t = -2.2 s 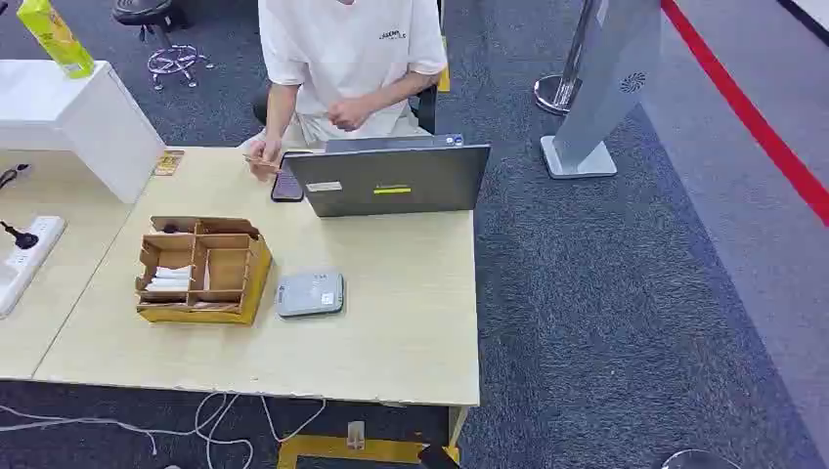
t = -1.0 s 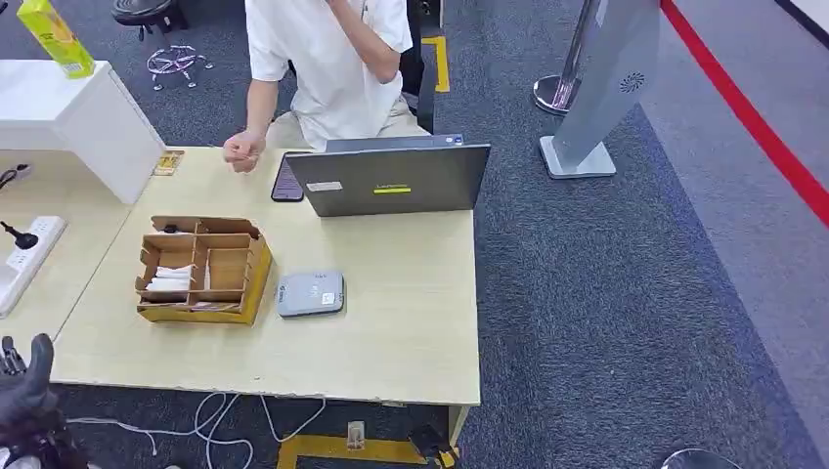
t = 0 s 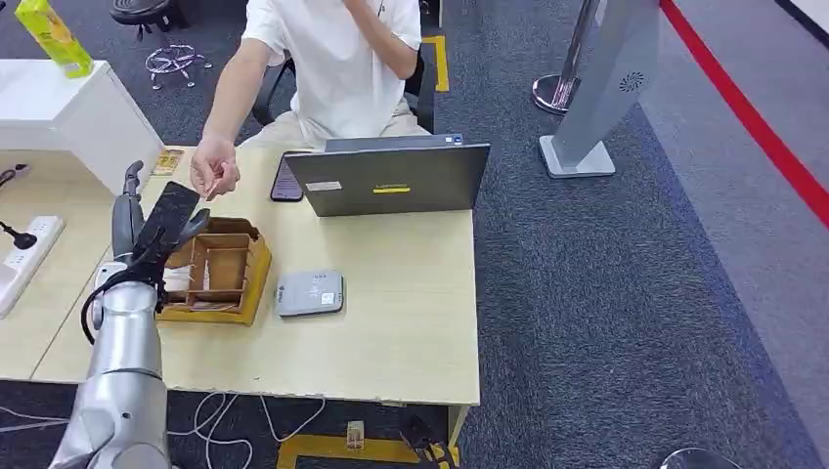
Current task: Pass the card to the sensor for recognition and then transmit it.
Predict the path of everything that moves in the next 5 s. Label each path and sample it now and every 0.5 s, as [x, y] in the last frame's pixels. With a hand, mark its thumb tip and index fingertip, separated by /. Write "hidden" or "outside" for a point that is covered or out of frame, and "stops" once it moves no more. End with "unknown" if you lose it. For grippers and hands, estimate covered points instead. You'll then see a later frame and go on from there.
yellow printed card: [212, 188] [206, 148] [233, 164] [256, 209] [256, 228] hidden hidden hidden hidden [265, 135] [283, 147]
left robot hand: [206, 212]/[139, 163] [205, 154]/[183, 127] [207, 100]/[191, 93] [229, 86]/[213, 81] [271, 102]/[257, 94] [301, 128]/[272, 89] [293, 138]/[248, 63] [280, 136]/[250, 84] [267, 133]/[252, 105] [267, 137]/[261, 123] [288, 149]/[281, 136]
human hand on the left: [207, 188]/[222, 189] [219, 147]/[231, 155] [284, 83]/[289, 95] [289, 126]/[285, 139] [253, 201]/[241, 213] [230, 161]/[222, 171] [205, 100]/[205, 112] [229, 109]/[232, 121] [253, 119]/[260, 131] [277, 103]/[288, 117] [301, 51]/[318, 66]
human hand on the right: outside outside outside outside outside [299, 9]/[293, 19] [302, 28]/[297, 39] [308, 48]/[303, 59] [315, 68]/[310, 79] [316, 68]/[310, 77] [311, 36]/[300, 43]

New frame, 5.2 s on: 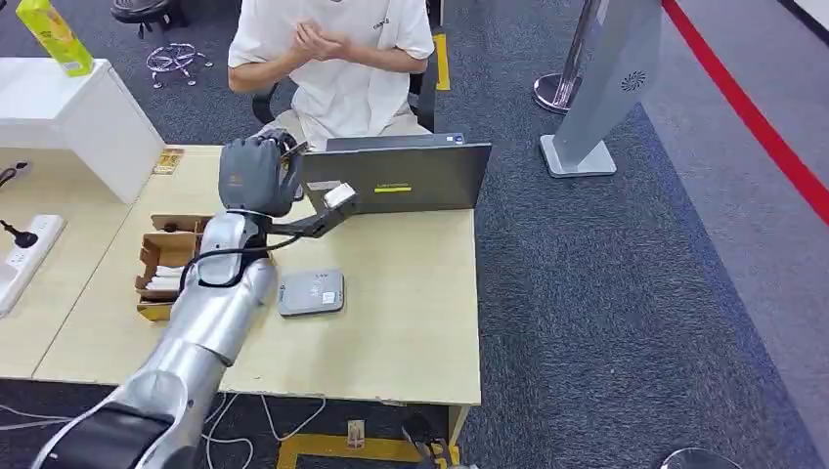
yellow printed card: [290, 152] [315, 200] hidden [329, 277] [333, 266] [330, 192] [297, 139] [225, 38] [225, 56] hidden hidden
left robot hand: [297, 154]/[289, 141] [314, 211]/[312, 200] [315, 244]/[313, 232] [329, 274]/[326, 260] [338, 271]/[336, 256] [330, 199]/[325, 186] [304, 140]/[298, 124] [229, 43]/[218, 27] [228, 61]/[218, 43] [246, 98]/[224, 8] [290, 133]/[277, 43]
human hand on the left: [311, 30]/[330, 45] [309, 25]/[323, 38] [309, 26]/[322, 39] [305, 28]/[318, 39] [304, 24]/[317, 36] [319, 98]/[317, 110] [310, 118]/[306, 130] [308, 119]/[303, 128] [308, 119]/[303, 128] [308, 122]/[303, 132] [311, 130]/[304, 137]
human hand on the right: [308, 23]/[297, 30] [300, 33]/[292, 42] [298, 35]/[290, 43] [297, 33]/[289, 41] [293, 40]/[286, 52] [320, 64]/[305, 91] [294, 65]/[293, 114] [253, 34]/[232, 67] [234, 39]/[228, 69] [229, 79]/[225, 104] [263, 110]/[255, 145]

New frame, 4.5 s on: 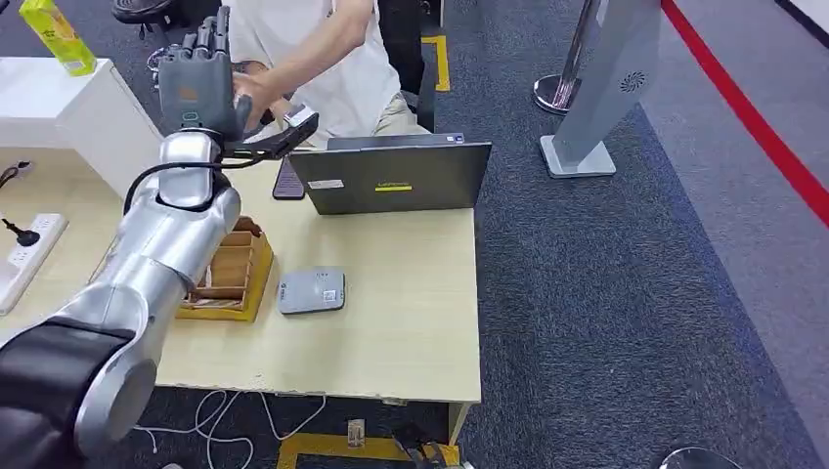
left robot hand: [246, 98]/[224, 8] [290, 133]/[277, 43] [269, 198]/[264, 116] [248, 263]/[250, 190] [227, 328]/[237, 263] [227, 328]/[236, 263] [225, 324]/[232, 258] [229, 317]/[232, 253] [230, 313]/[232, 250] stops
human hand on the right: [229, 79]/[225, 104] [263, 110]/[255, 145] [247, 128]/[238, 156] [231, 146]/[222, 167] [215, 165]/[205, 178] [278, 180]/[277, 196] [297, 185]/[297, 202] stops

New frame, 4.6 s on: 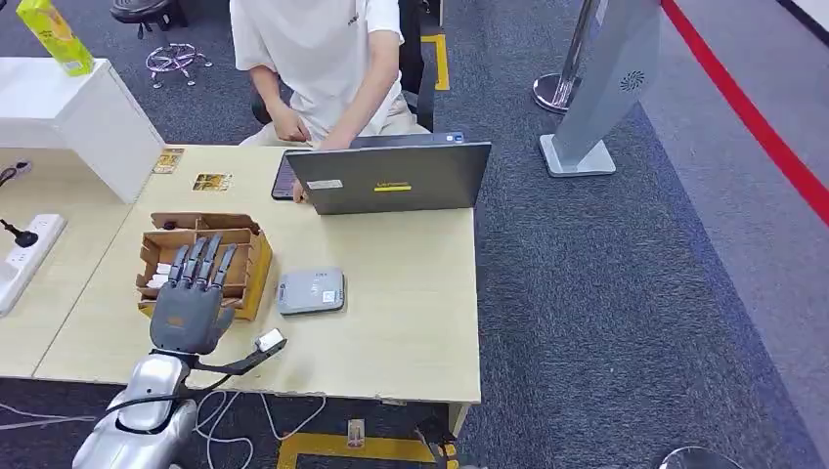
glossy brown card: [218, 301] [218, 301] [218, 301] [218, 301] [218, 301] [219, 299] [223, 292] [227, 284] [233, 257] [232, 161] [249, 58]
left robot hand: [232, 308]/[232, 246] [230, 311]/[231, 247] [229, 313]/[231, 247] [228, 315]/[231, 247] [228, 315]/[231, 247] [225, 309]/[224, 261] [218, 296]/[215, 279] [221, 290]/[217, 277] [222, 266]/[217, 253] [221, 175]/[214, 163] [249, 65]/[240, 51]
human hand on the right: [297, 185]/[297, 201] [296, 185]/[296, 200] [295, 184]/[295, 200] [294, 184]/[294, 200] [292, 183]/[295, 200] [294, 184]/[295, 201] [292, 186]/[295, 201] [290, 188]/[294, 202] [280, 184]/[282, 197] [261, 156]/[252, 167] [271, 80]/[259, 110]

